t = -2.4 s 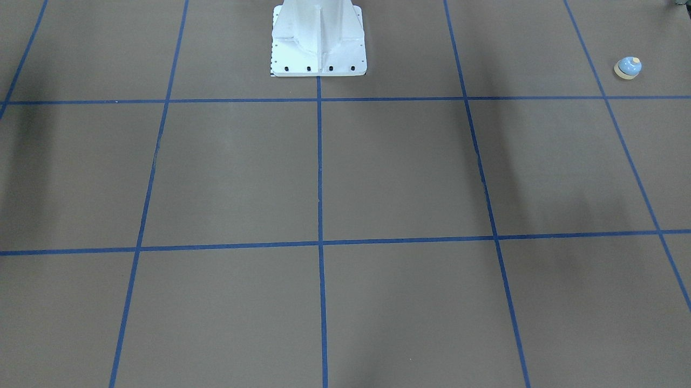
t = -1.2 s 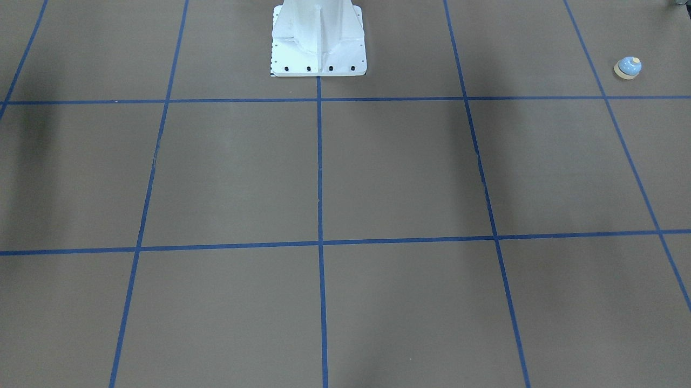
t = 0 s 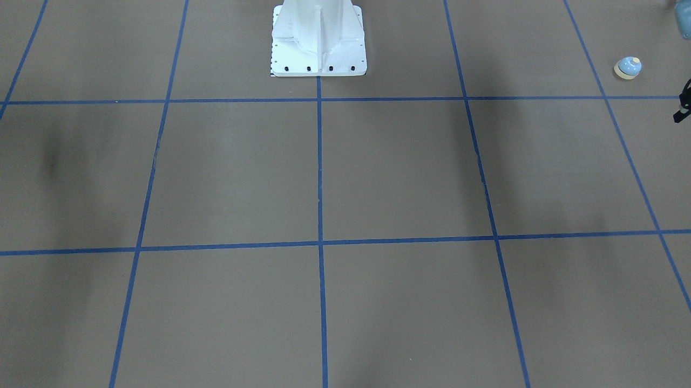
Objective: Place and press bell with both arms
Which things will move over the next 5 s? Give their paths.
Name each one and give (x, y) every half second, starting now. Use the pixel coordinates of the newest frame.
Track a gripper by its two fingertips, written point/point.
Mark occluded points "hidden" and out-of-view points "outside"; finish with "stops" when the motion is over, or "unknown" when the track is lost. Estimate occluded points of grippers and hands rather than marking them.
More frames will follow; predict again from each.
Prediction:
robot's left gripper: outside/(676, 121) (679, 113)/(643, 104) (664, 90)/(631, 83) (665, 79)/(634, 73) (654, 71)/(624, 66) (646, 69)/(617, 63) (646, 67)/(617, 61) (646, 67)/(616, 62) (645, 69)/(615, 64) (643, 71)/(615, 65) (637, 71)/(617, 67)

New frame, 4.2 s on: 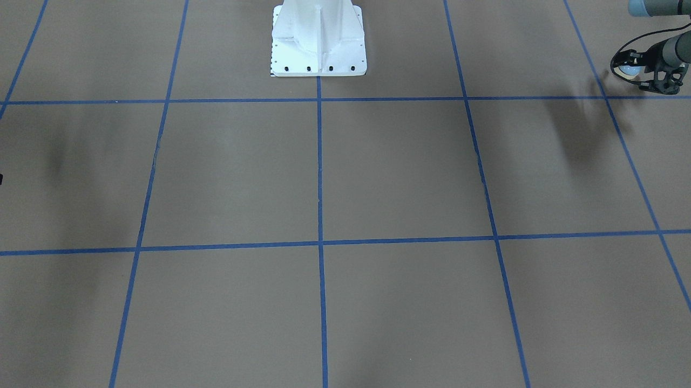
small blue bell: (628, 68) (628, 68) (628, 68) (619, 74) (609, 82) (589, 94) (521, 124) (452, 154) (353, 195) (333, 201) (320, 205)
robot's left gripper: (644, 70)/(615, 64) (643, 71)/(614, 66) (637, 71)/(617, 67) (636, 68)/(615, 63) (620, 72)/(599, 65) (601, 104)/(578, 98) (563, 140)/(536, 135) (466, 153)/(436, 153) (365, 186)/(337, 190) (336, 196)/(310, 201) (335, 194)/(297, 199)
robot's right gripper: outside outside outside outside outside (0, 184)/outside (1, 183)/outside (18, 187)/outside (29, 188)/outside (31, 188)/outside (48, 192)/outside

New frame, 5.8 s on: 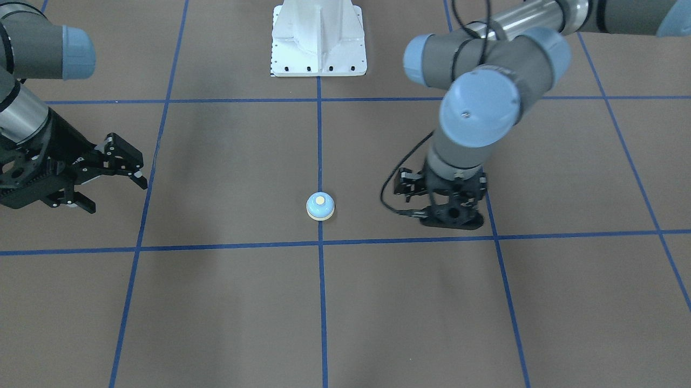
robot's left gripper: (459, 201)/(414, 197) (607, 178)/(556, 167) outside/(649, 142) outside outside stops
robot's right gripper: (147, 186)/(99, 209) (219, 178)/(172, 196) (292, 167)/(246, 181) (346, 170)/(304, 180) (343, 183)/(326, 186) (327, 193)/(327, 193) (323, 203)/(323, 203) (322, 206)/(322, 206) (322, 203)/(322, 203) (322, 201)/(322, 201) (326, 199)/(326, 199)

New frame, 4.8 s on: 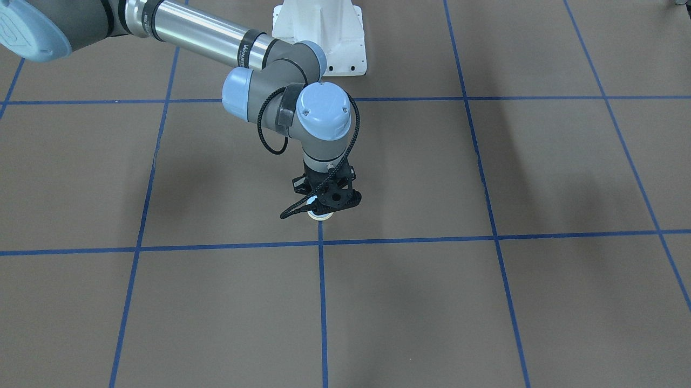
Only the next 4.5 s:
robot's left gripper: outside outside outside outside outside/(689, 105) stops
robot's right gripper: (326, 199)/(326, 199) (317, 208)/(316, 208) (271, 224)/(237, 232) (169, 233)/(115, 250) (24, 219)/outside outside outside outside stops

